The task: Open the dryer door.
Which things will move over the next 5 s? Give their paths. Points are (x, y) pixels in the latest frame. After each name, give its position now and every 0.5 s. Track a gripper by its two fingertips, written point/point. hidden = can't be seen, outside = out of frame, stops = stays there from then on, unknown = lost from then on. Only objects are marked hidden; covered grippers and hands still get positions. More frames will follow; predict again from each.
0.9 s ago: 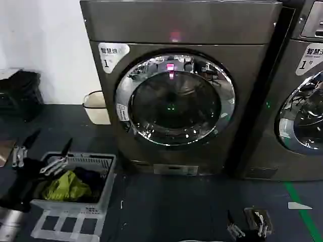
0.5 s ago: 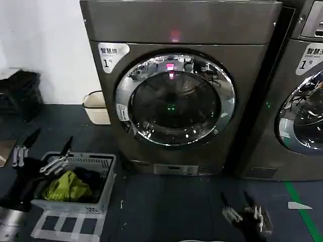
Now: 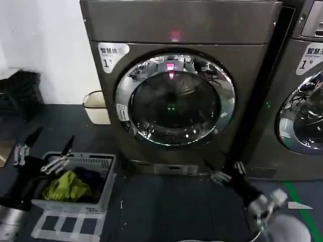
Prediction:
round chrome-rimmed dryer door: (175, 100) (175, 100) (175, 100) (175, 100) (175, 100) (175, 101) (174, 105) (173, 113) (174, 121) (181, 129) (200, 138)
left gripper: (43, 126)/(74, 135) (43, 126)/(75, 136) (43, 127)/(75, 136) (43, 128)/(75, 137) (43, 128)/(75, 137) (42, 128)/(73, 136) (42, 126)/(69, 133) (50, 115)/(72, 122) (77, 108)/(94, 116) (111, 115)/(125, 127) (141, 126)/(153, 141)
right gripper: (203, 158)/(221, 151) (172, 139)/(188, 127) (148, 129)/(164, 116) (128, 128)/(145, 113) (119, 126)/(134, 111) (113, 128)/(128, 113) (116, 144)/(128, 126) (124, 165)/(131, 143) (134, 183)/(137, 157) (157, 196)/(156, 166) (210, 188)/(209, 161)

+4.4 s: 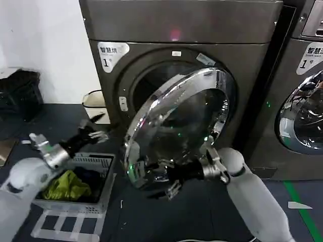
round chrome-rimmed dryer door: (178, 128) (196, 136) (215, 145) (234, 154) (252, 150) (271, 145) (290, 141) (291, 135) (291, 131) stops
left gripper: (105, 113)/(119, 125) (135, 124)/(147, 138) (166, 134)/(175, 152) (196, 144)/(203, 165) (221, 144)/(231, 166) (246, 145)/(259, 166) (271, 145)/(287, 166) (250, 132)/(266, 154) (221, 122)/(236, 143) (160, 127)/(170, 147) (107, 151)/(106, 170)
right gripper: (147, 197)/(145, 167) (200, 190)/(199, 162) (253, 182)/(252, 157) (306, 174)/(305, 151) outside outside outside outside outside outside outside

